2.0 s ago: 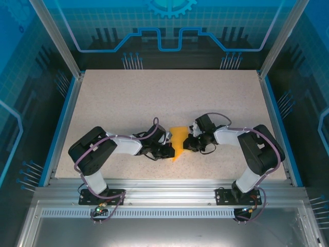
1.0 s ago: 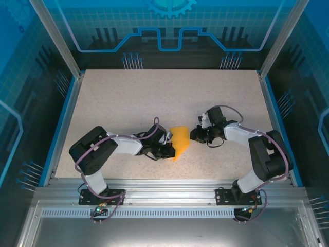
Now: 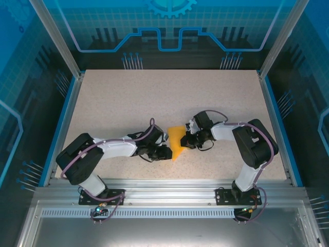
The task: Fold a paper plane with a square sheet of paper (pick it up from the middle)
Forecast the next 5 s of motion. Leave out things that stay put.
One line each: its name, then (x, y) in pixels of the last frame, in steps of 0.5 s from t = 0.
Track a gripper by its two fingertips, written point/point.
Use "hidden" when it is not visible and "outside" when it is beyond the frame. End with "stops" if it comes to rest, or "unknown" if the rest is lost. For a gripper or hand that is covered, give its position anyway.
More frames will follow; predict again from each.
robot's left gripper: (168, 158)/(171, 158) (179, 153)/(182, 152) (174, 161)/(177, 161) (167, 160)/(170, 160) (176, 148)/(178, 147) (172, 148)/(173, 148) (171, 150)/(173, 150) stops
robot's right gripper: (181, 146)/(181, 146) (181, 146)/(181, 146) (180, 146)/(181, 146) (181, 143)/(183, 144) (190, 139)/(194, 141) (185, 144)/(189, 146) (182, 144)/(187, 145) (183, 141)/(188, 143) (183, 140)/(188, 142) (182, 140)/(186, 142) (181, 143)/(184, 144)

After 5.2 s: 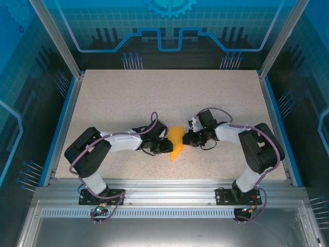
robot's left gripper: (167, 150)/(171, 150) (167, 153)/(176, 154) (167, 160)/(176, 163) (171, 154)/(180, 158) (169, 154)/(174, 156) (171, 155)/(172, 156) (167, 156)/(168, 156) (165, 156)/(166, 156) (168, 156)/(169, 156) (170, 158)/(171, 158) (169, 159)/(170, 159)
robot's right gripper: (182, 143)/(183, 144) (184, 146)/(184, 146) (182, 146)/(183, 146) (181, 143)/(182, 144) (180, 143)/(182, 144) (180, 142)/(181, 143) (179, 141)/(185, 143) (181, 141)/(186, 143) (180, 149)/(184, 150) (182, 150)/(184, 151) (173, 146)/(175, 146)

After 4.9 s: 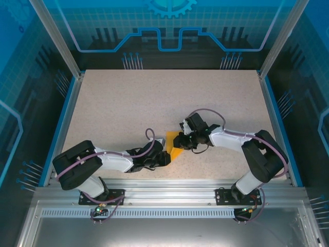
robot's left gripper: (169, 159)/(170, 159) (167, 159)/(170, 159) (166, 161)/(169, 160) (165, 161)/(167, 161) (164, 160)/(166, 160) (161, 161)/(165, 161) (163, 161)/(164, 161) (163, 161)/(164, 161) (161, 160)/(165, 160) (158, 155)/(163, 155) (162, 156)/(165, 155)
robot's right gripper: (174, 146)/(176, 146) (172, 145)/(174, 146) (172, 145)/(174, 146) (171, 145)/(173, 146) (168, 149)/(171, 149) (167, 147)/(169, 147) (167, 147)/(169, 147) (165, 146)/(167, 146) stops

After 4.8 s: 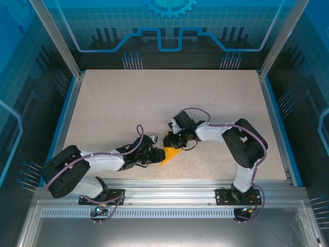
robot's left gripper: (161, 156)/(165, 156) (163, 155)/(164, 155) (162, 155)/(163, 155) (162, 156)/(163, 156) (163, 155)/(163, 155) (163, 155)/(164, 155) (163, 156)/(165, 155) (163, 153)/(166, 153) (166, 157)/(169, 157) (167, 160)/(170, 159) (169, 162)/(172, 162)

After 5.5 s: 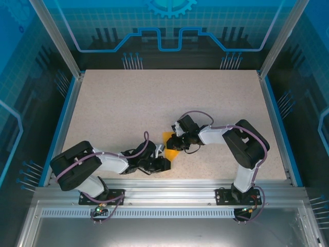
orange folded paper: (172, 146) (172, 146) (172, 146) (172, 146) (173, 146) (172, 146) (175, 136) (174, 139) (175, 143) stops
robot's left gripper: (169, 169)/(171, 168) (161, 156)/(163, 155) (169, 156)/(171, 155) (171, 160)/(173, 159) (171, 160)/(172, 160) (171, 160)/(172, 160) (171, 160)/(171, 160) (167, 158)/(168, 158) (170, 152)/(172, 151) (173, 156)/(174, 156) (173, 157)/(173, 157)
robot's right gripper: (167, 148)/(169, 148) (168, 148)/(169, 148) (167, 148)/(169, 148) (167, 148)/(169, 148) (174, 139)/(175, 139) (170, 149)/(171, 149) (173, 137)/(174, 137) (173, 139)/(174, 139) (173, 145)/(174, 146) (173, 145)/(174, 146) (172, 138)/(174, 138)

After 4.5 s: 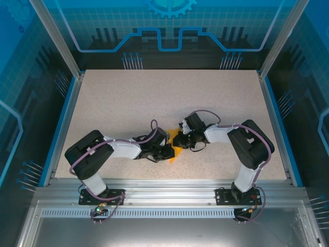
robot's right gripper: (173, 145)/(174, 146) (172, 138)/(174, 138) (174, 137)/(175, 137) (174, 135)/(176, 136) (177, 130)/(179, 130) (182, 119)/(184, 120) (180, 122)/(182, 123) (177, 134)/(179, 134) (178, 132)/(179, 133) (182, 126)/(184, 126) (186, 121)/(189, 122)

